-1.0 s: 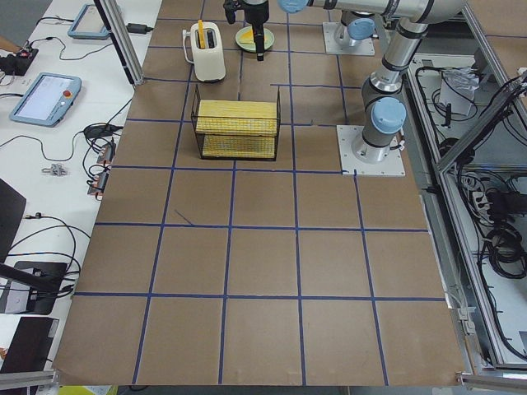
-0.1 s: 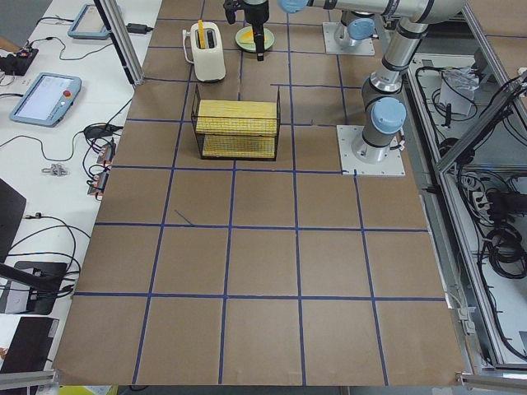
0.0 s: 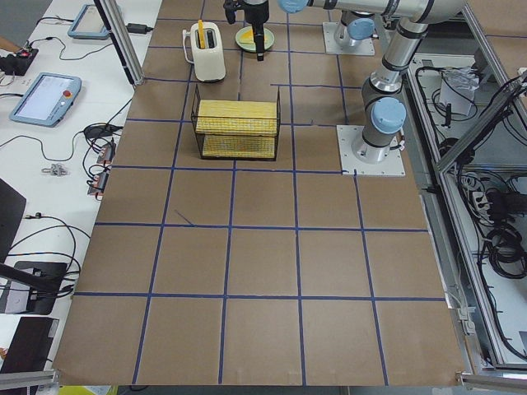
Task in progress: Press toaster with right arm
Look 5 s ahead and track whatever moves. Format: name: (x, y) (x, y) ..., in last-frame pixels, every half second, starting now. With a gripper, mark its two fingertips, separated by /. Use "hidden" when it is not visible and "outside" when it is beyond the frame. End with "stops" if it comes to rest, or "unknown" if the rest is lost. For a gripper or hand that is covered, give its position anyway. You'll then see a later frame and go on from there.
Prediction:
left gripper: outside outside outside outside outside outside (202, 17)/(202, 16) (202, 22)/(202, 21) (202, 25)/(202, 24) (203, 27)/(203, 27) (203, 30)/(203, 29)

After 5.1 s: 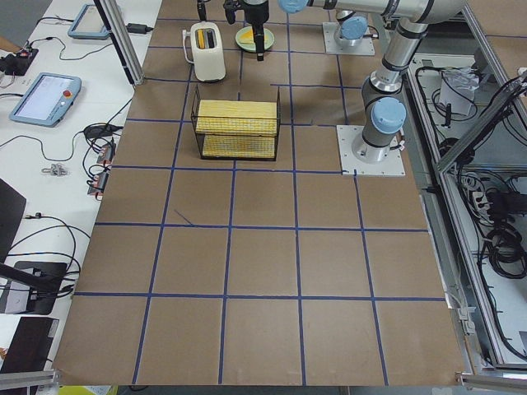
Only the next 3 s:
left gripper: (203, 30)/(203, 30) (202, 25)/(202, 24) (201, 20)/(201, 19) (199, 15)/(199, 14) outside outside outside

